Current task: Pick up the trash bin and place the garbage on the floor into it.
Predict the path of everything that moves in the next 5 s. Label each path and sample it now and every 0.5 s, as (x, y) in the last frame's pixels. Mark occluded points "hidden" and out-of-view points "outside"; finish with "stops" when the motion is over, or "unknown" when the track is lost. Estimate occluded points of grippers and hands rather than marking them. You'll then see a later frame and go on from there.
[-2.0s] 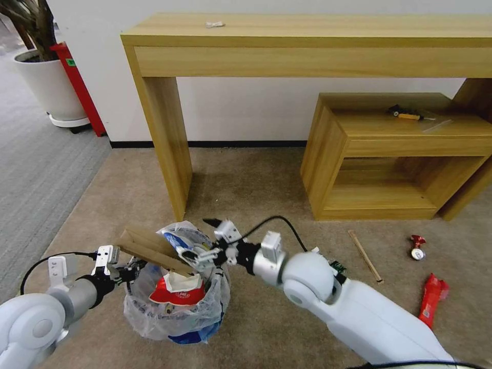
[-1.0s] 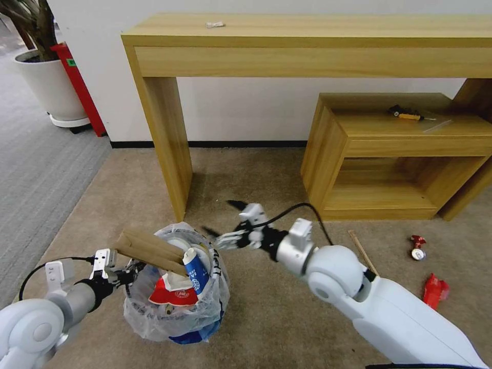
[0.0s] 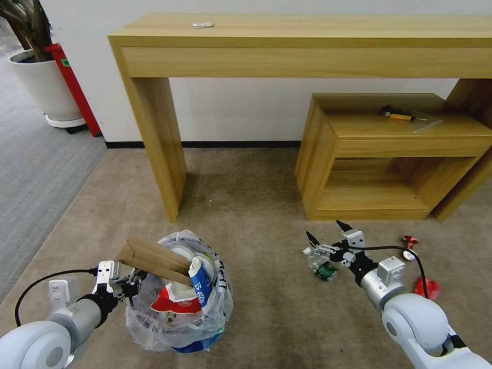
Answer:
crushed plastic bottle with green label: (321, 265) (289, 264) (273, 264) (275, 265) (275, 265) (273, 263) (262, 248) (252, 237) stops
long red wrapper: (423, 303) (388, 303) (369, 301) stops
wooden stick: (358, 257) (326, 256) (311, 256) stops
robot's left gripper: (142, 273) (141, 271) (137, 267) (140, 267) (141, 265) (142, 263) (143, 262) (143, 260) (142, 261) (142, 265) (143, 270)
robot's right gripper: (326, 231) (328, 240) (303, 256) (287, 262) (274, 257) (276, 261) (274, 251) (275, 218) (276, 221) (303, 226) (336, 249)

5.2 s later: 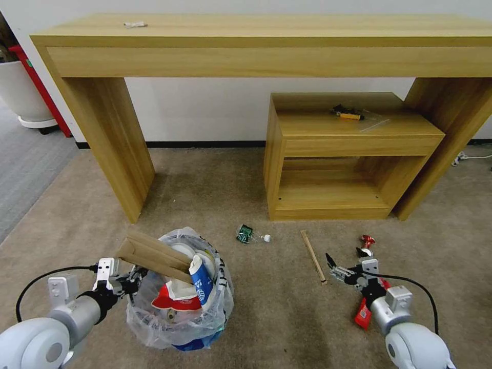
trash bin with plastic liner: (180, 291) (184, 291) (187, 293) (187, 294) (176, 293) (156, 289) (155, 288) (160, 289) (174, 291) (177, 289) (198, 283)
blue and white paper cup: (201, 281) (206, 281) (209, 283) (208, 284) (197, 283) (176, 277) (175, 277) (180, 277) (194, 281) (198, 278) (219, 271)
crushed plastic bottle with green label: (251, 235) (251, 235) (249, 236) (239, 236) (224, 235) (224, 235) (224, 235) (224, 235) (224, 235) (224, 235) hidden
long red wrapper: (371, 301) (371, 301) (368, 302) (355, 302) (337, 302) (337, 302) (336, 300) (335, 298) (341, 263) (295, 194) (232, 205)
wooden stick: (314, 256) (314, 256) (311, 257) (301, 258) (285, 258) stops
robot's left gripper: (143, 270) (146, 269) (150, 271) (149, 273) (140, 273) (114, 271) (116, 271) (122, 270) (137, 270) (144, 265) (179, 255)
robot's right gripper: (345, 255) (357, 269) (359, 274) (362, 280) (365, 287) (345, 297) (334, 300) (336, 300) (341, 264) (295, 199) (219, 205)

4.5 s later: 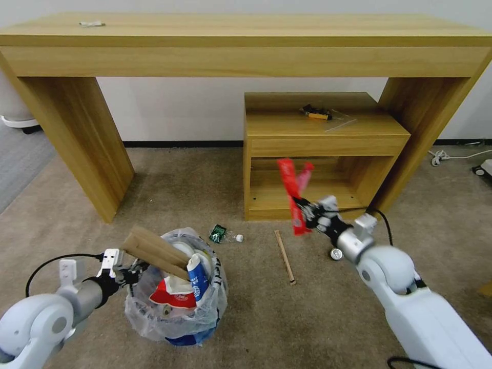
trash bin with plastic liner: (177, 289) (198, 283) (209, 279) (203, 275) (196, 274) (187, 279) (182, 277) stops
blue and white paper cup: (198, 278) (219, 271) (231, 269) (227, 270) (220, 265) (211, 270) (207, 268) stops
long red wrapper: (295, 194) (232, 205) (193, 218) (189, 227) (178, 225) (166, 232) (159, 232) stops
wooden stick: (285, 258) (285, 258) (285, 258) hidden hidden (285, 258) (285, 258) (285, 258) (284, 258) (284, 258) (273, 228)
robot's left gripper: (144, 265) (179, 255) (179, 246) (175, 243) (166, 247) (155, 254) (147, 251) (148, 252) stops
robot's right gripper: (295, 199) (219, 205) (203, 229) (210, 238) (219, 228) (251, 222) (297, 247) (292, 268) (292, 271) (289, 270) (289, 255)

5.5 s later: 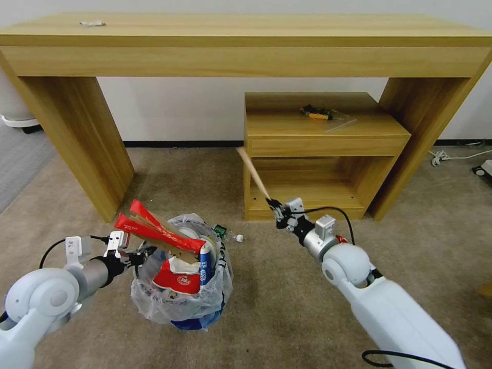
trash bin with plastic liner: (182, 274) (182, 270) (182, 266) (182, 264) (182, 263) (181, 263) (181, 264) (181, 266) (181, 268) (184, 271) (184, 272)
long red wrapper: (158, 230) (158, 226) (158, 223) (158, 222) (158, 221) (156, 221) (154, 223) (154, 225) (154, 228) (157, 232) (156, 241)
wooden stick: (256, 178) (214, 196) (173, 214) (169, 217) (175, 216) (179, 219) (181, 222) (180, 224) (179, 225) (182, 230) (184, 234)
robot's left gripper: (149, 250) (151, 246) (150, 241) (150, 239) (149, 239) (149, 240) (148, 242) (146, 245) (147, 247) (150, 250) (151, 250)
robot's right gripper: (272, 203) (213, 210) (195, 237) (199, 241) (202, 237) (208, 224) (234, 207) (266, 205) (313, 224) stops

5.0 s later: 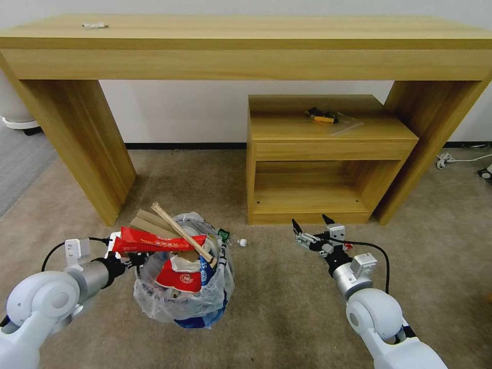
trash bin with plastic liner: (184, 272) (185, 272) (185, 272) (183, 271) (181, 269) (179, 267) (178, 264) (182, 264) stops
crushed plastic bottle with green label: (229, 238) (232, 251) (241, 267) (247, 274) stops
long red wrapper: (156, 241) (156, 241) (156, 241) (154, 241) (152, 239) (151, 235) (150, 232) (154, 233) stops
robot's left gripper: (151, 250) (152, 250) (151, 250) (150, 250) (147, 248) (144, 245) (145, 240) (150, 241) stops
robot's right gripper: (311, 222) (307, 225) (301, 228) (283, 243) (287, 267) (294, 284) (289, 288) (274, 281) (266, 282) (271, 282) (273, 281)

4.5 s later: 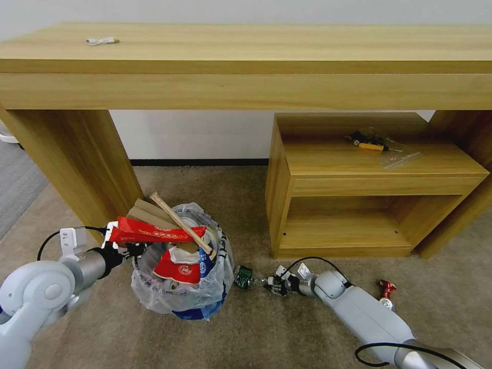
trash bin with plastic liner: (182, 263) (184, 263) (185, 262) (185, 263) (186, 264) (187, 266) (189, 267) (186, 262) (180, 260) (194, 259) (203, 260)
blue and white paper cup: (206, 259) (207, 259) (208, 259) (209, 260) (210, 261) (211, 262) (212, 264) (208, 259) (202, 257) (217, 256) (227, 257)
crushed plastic bottle with green label: (252, 280) (250, 277) (249, 275) (249, 275) (249, 275) (251, 269) (253, 263) (259, 247) (261, 212) (232, 188) (210, 208)
long red wrapper: (155, 231) (155, 231) (156, 231) (157, 232) (157, 233) (159, 235) (160, 236) (155, 233) (151, 231) (170, 226) (180, 224)
wooden stick: (183, 224) (184, 224) (184, 224) (185, 225) (186, 226) (187, 227) (189, 228) (183, 224) (177, 223) (196, 221) (207, 221)
robot's left gripper: (149, 240) (150, 240) (151, 240) (151, 241) (152, 241) (153, 242) (154, 243) (151, 242) (143, 241) (161, 238) (175, 234)
robot's right gripper: (271, 282) (273, 281) (285, 277) (257, 278) (255, 277) (257, 276) (260, 274) (266, 254) (268, 224) (245, 187) (218, 221)

